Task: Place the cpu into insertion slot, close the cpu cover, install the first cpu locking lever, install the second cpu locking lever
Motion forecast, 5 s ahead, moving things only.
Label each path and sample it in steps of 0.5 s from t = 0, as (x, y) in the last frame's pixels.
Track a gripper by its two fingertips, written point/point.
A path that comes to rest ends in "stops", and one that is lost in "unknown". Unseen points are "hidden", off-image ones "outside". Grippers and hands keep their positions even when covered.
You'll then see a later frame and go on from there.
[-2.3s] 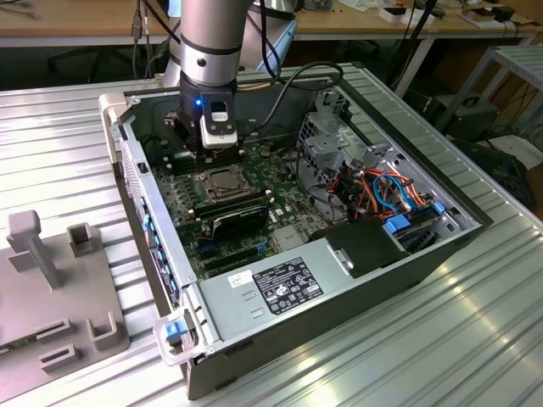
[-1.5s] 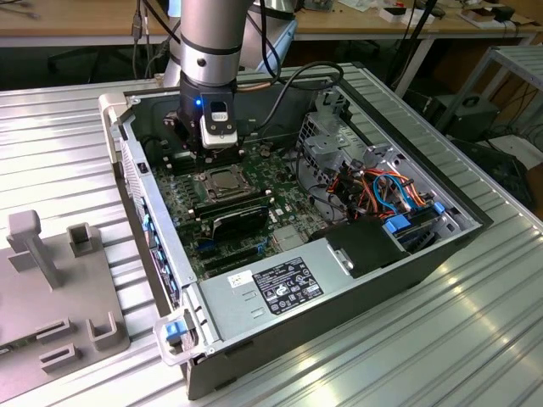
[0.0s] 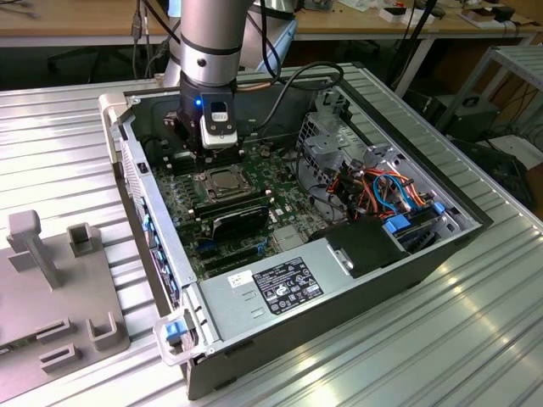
metal cpu locking lever: (196, 165) (196, 165) (196, 165) (196, 165) (196, 165) (196, 165) (196, 165) (196, 165) (202, 164) (207, 165) (208, 166)
gripper: (203, 167)/(202, 167) (203, 168)/(202, 167) (198, 168)/(198, 168) (196, 167)/(196, 167) (194, 164)/(194, 164) (191, 162)/(190, 162) (187, 160)/(187, 160) (192, 158)/(191, 158) (204, 156)/(204, 156) (211, 155)/(210, 155) (211, 157)/(211, 157)

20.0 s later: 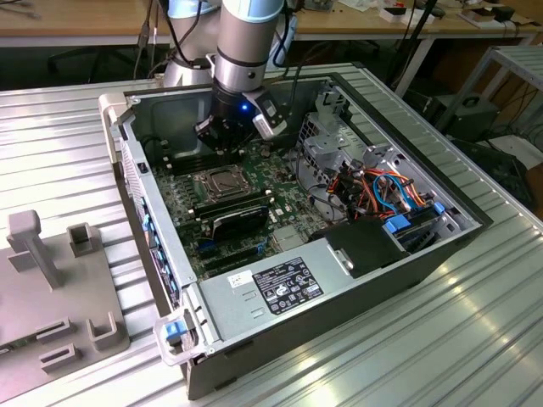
gripper: (225, 159)/(225, 159) (226, 160)/(226, 160) (227, 161)/(226, 161) (227, 161)/(226, 161) (227, 161)/(227, 161) (234, 162)/(234, 162) (236, 164)/(236, 165) (240, 170)/(239, 170) (243, 176)/(243, 177) (246, 180)/(246, 180) (248, 183)/(248, 183)

